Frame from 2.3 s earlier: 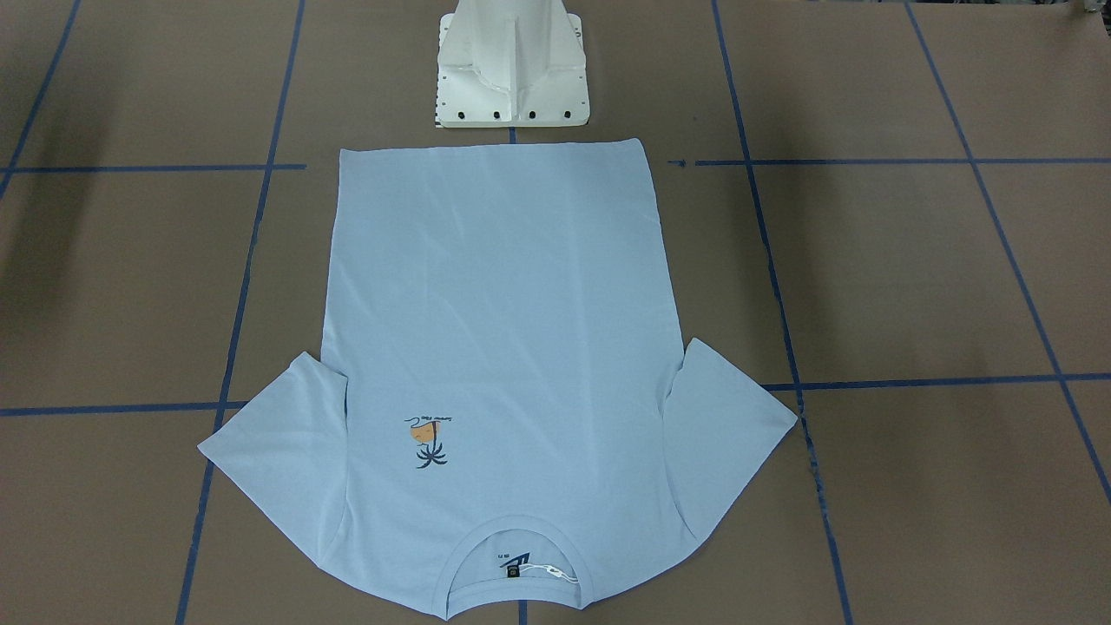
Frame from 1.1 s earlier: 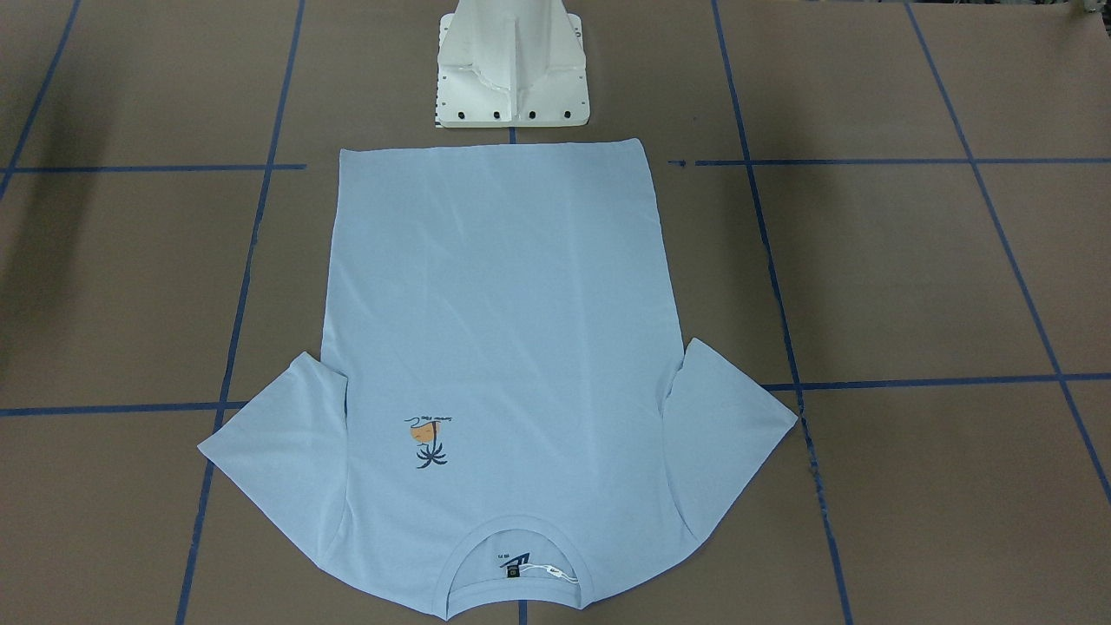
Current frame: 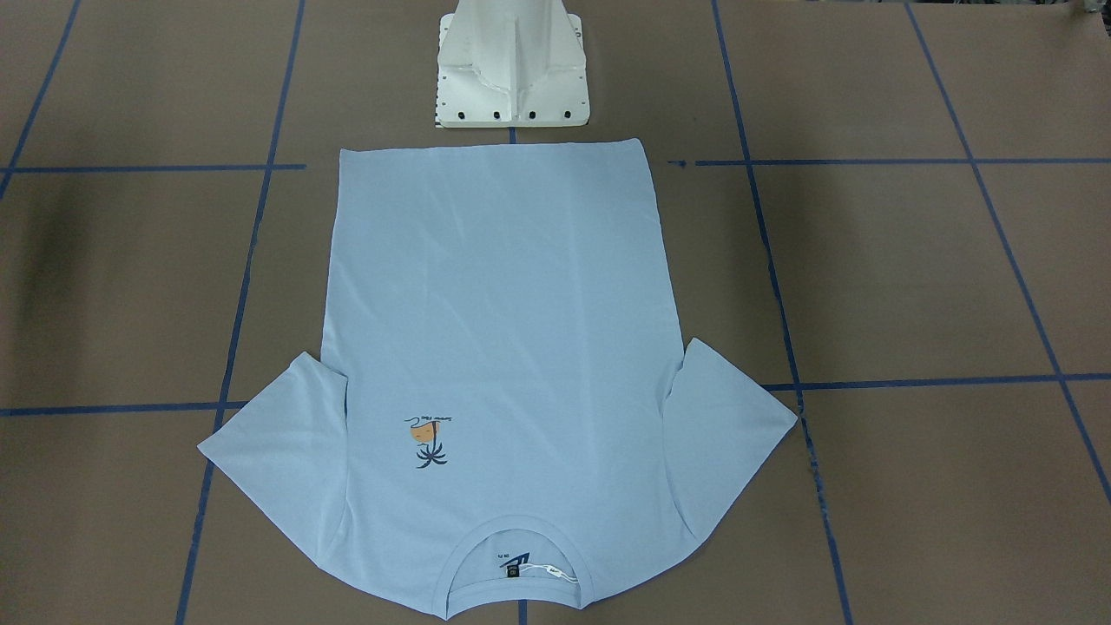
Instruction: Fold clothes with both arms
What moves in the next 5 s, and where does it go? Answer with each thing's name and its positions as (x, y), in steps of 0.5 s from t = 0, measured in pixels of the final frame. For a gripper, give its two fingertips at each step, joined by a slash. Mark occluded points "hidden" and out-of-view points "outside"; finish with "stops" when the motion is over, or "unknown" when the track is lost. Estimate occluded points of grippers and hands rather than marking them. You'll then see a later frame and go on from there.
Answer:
robot's right gripper: outside (107, 424)/(32, 435) (217, 449)/(160, 453) (230, 451)/(181, 452) (229, 451)/(189, 452) (224, 452)/(199, 453) (229, 454)/(228, 454) (314, 447)/(313, 447) (403, 428)/(402, 428) (445, 418)/(423, 417) (437, 437)/(365, 435)

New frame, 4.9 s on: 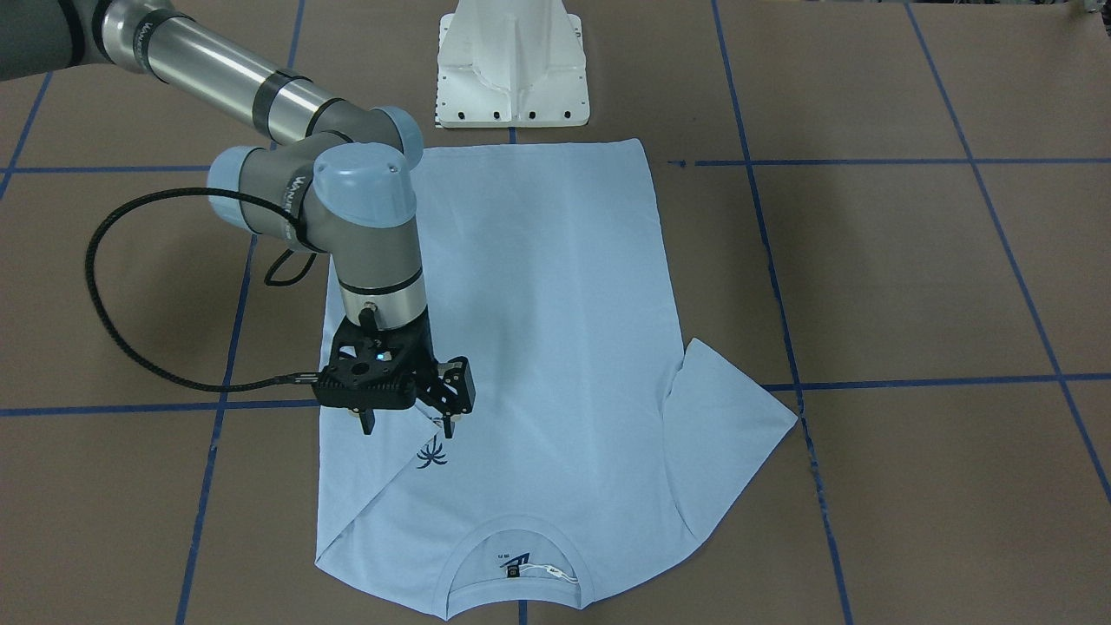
robot's left gripper: outside (1053, 379)/(970, 351) (885, 394)/(841, 384) (820, 425)/(785, 422) (810, 435)/(778, 433) (795, 430)/(773, 428) (781, 428)/(778, 428) (733, 433)/(732, 433) (652, 422)/(651, 422) (618, 420)/(618, 420) (602, 421)/(602, 421)
robot's right gripper: (443, 434)/(378, 431) (279, 480)/(188, 491) (25, 483)/outside outside stops

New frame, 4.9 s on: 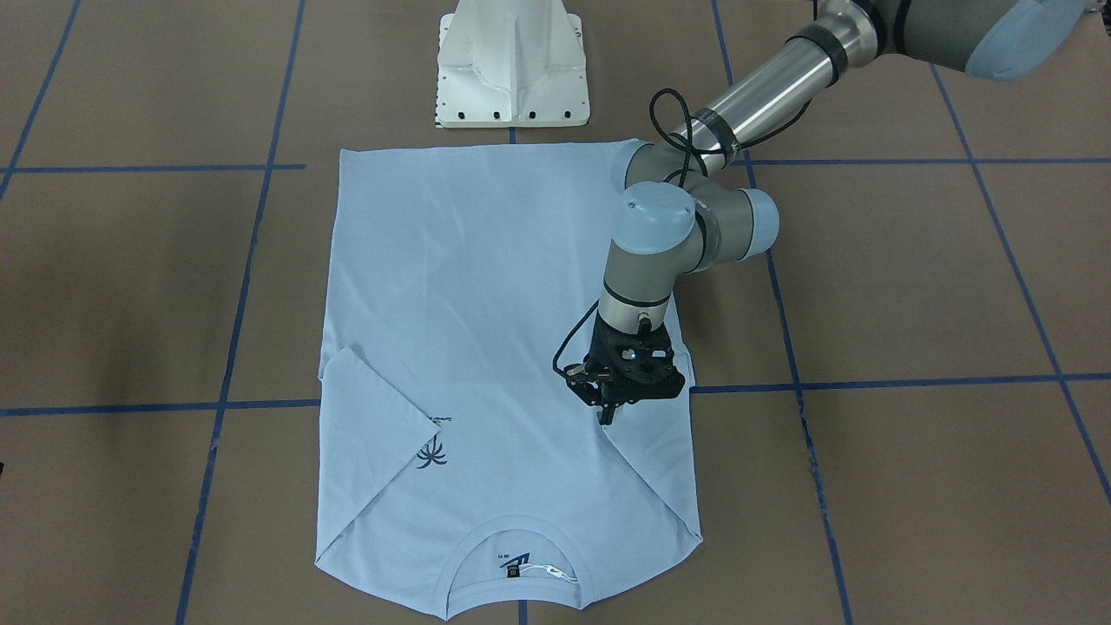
robot's left gripper: (604, 421)/(603, 421) (610, 421)/(585, 421) (643, 377)/(577, 368) (669, 302)/(605, 286) (668, 211)/(612, 199) (645, 164)/(613, 163) (641, 143)/(611, 144) (641, 142)/(615, 144) (639, 143)/(615, 144) (637, 144)/(618, 146) (627, 146)/(627, 146)
robot's right gripper: outside (12, 473)/outside (105, 440)/(19, 460) (267, 308)/(202, 313) (342, 203)/(292, 201) (365, 171)/(321, 169) stops

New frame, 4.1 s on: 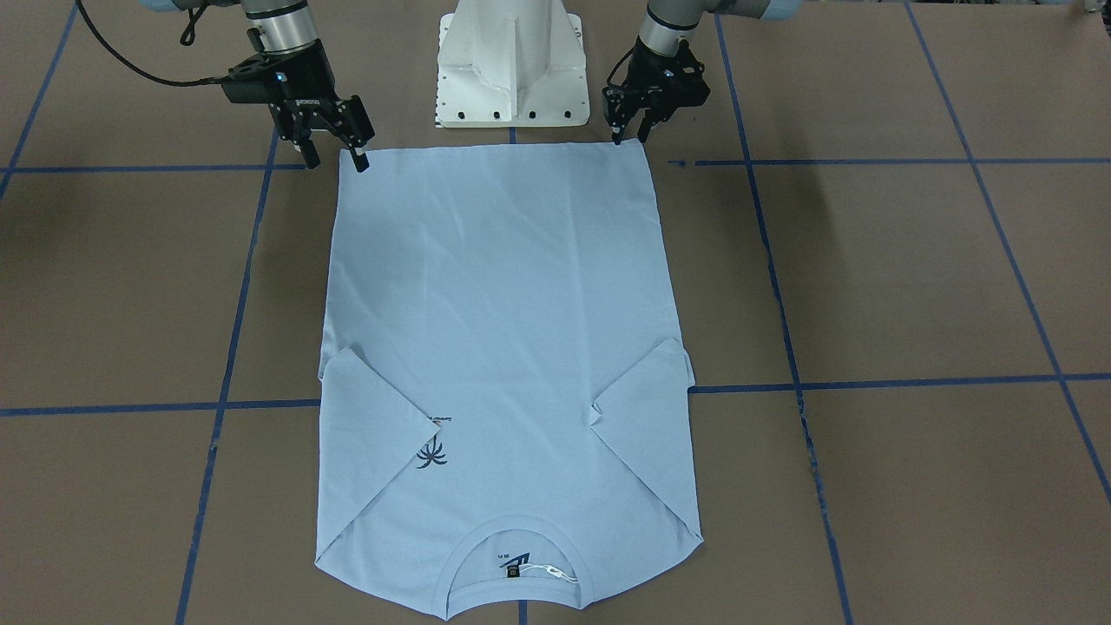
light blue T-shirt: (503, 382) (503, 382) (503, 382) (503, 382) (503, 382) (503, 382) (503, 382) (503, 382) (503, 381) (503, 380) (502, 350)
robot's left gripper: (639, 143)/(615, 145) (636, 145)/(619, 146) (627, 146)/(627, 146) (625, 146)/(624, 146) (616, 144)/(616, 144) (615, 143)/(614, 143) (615, 144)/(615, 144) (615, 144)/(615, 144) (615, 144)/(615, 144) (610, 134)/(609, 134) (617, 46)/(616, 46)
robot's right gripper: (363, 172)/(318, 169) (363, 172)/(318, 170) (363, 174)/(321, 169) (353, 177)/(319, 168) (359, 165)/(325, 157) (357, 166)/(325, 159) (355, 164)/(329, 158) (358, 161)/(333, 155) (349, 161)/(342, 159) (346, 151)/(346, 151) (325, 62)/(323, 62)

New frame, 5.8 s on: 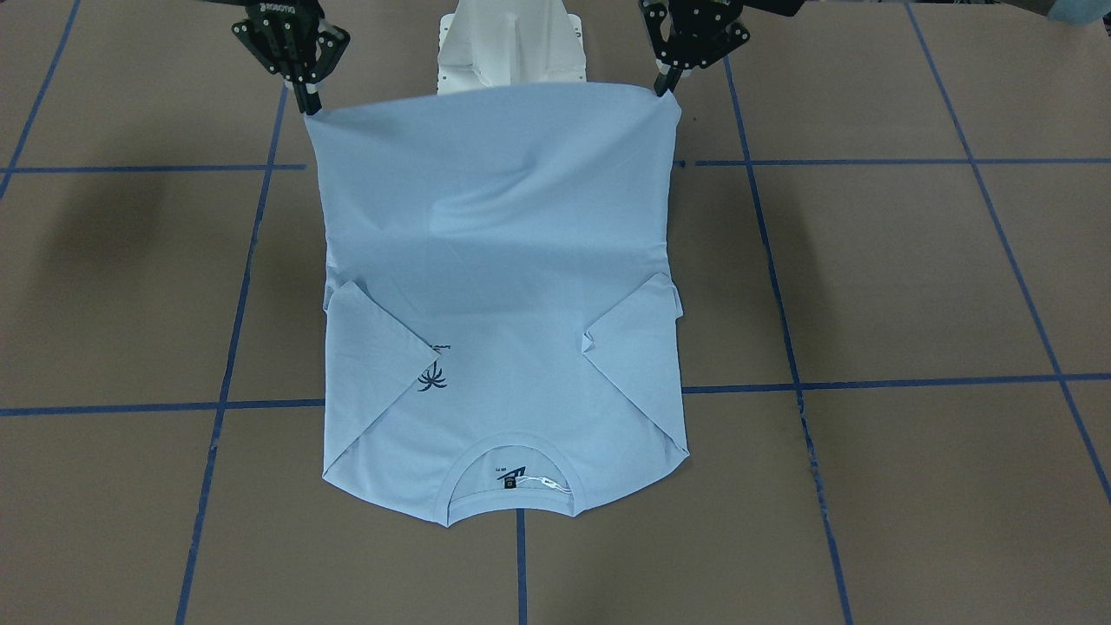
light blue T-shirt: (500, 300) (503, 345) (505, 385) stops
robot's left gripper: (662, 98)/(661, 98) (692, 205)/(691, 205) (684, 323)/(683, 323) (683, 409)/(682, 410) (687, 435)/(687, 435) (697, 430)/(681, 432) (727, 356)/(669, 351) (692, 276)/(638, 270) (683, 270)/(650, 270) (681, 270)/(653, 271) (673, 267)/(650, 267)
robot's right gripper: (311, 116)/(310, 116) (268, 232)/(266, 231) (296, 362)/(295, 361) (316, 444)/(315, 443) (317, 452)/(316, 452) (332, 456)/(303, 445) (352, 441)/(282, 426) (351, 433)/(281, 420) stops

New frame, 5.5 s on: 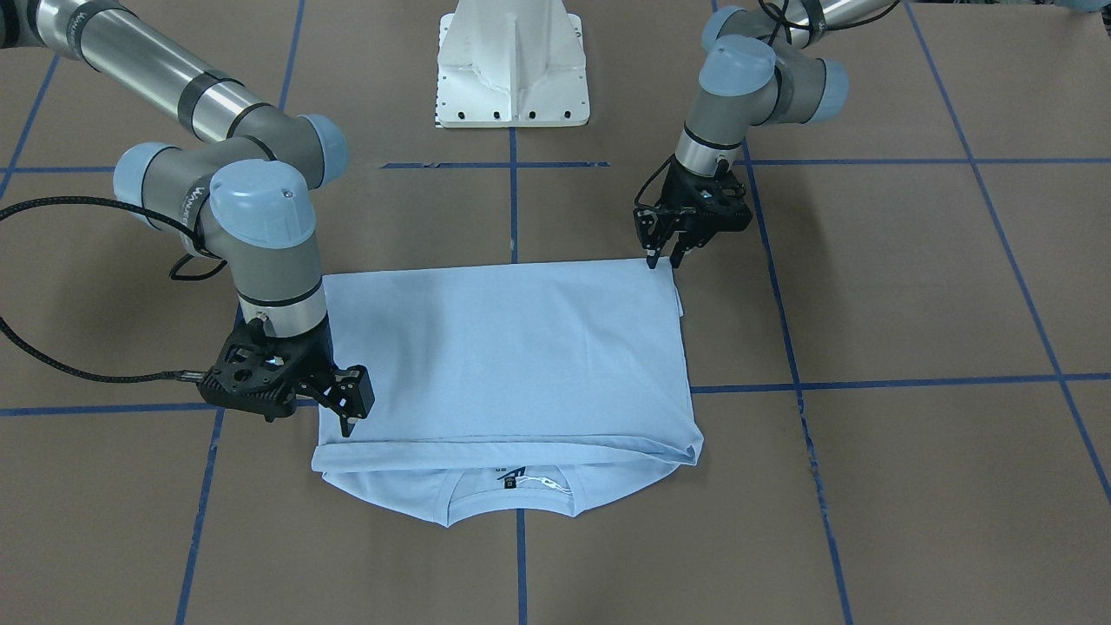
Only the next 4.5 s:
light blue T-shirt: (507, 385) (507, 385) (511, 387) (530, 396) (596, 425) (646, 447) (661, 453) stops
robot's left gripper: (672, 267)/(650, 267) (670, 269)/(655, 269) (664, 269)/(664, 269) (715, 313)/(714, 313) (824, 432)/(823, 432) (864, 532)/(862, 532) (897, 526)/(847, 521) (904, 510)/(828, 500) stops
robot's right gripper: (347, 431)/(278, 417) (349, 431)/(279, 417) (350, 430)/(280, 417) (350, 430)/(281, 417) (354, 430)/(285, 417) (362, 423)/(291, 411) (415, 407)/(350, 393) (480, 412)/(437, 397) (501, 401)/(463, 387) (499, 400)/(469, 389)

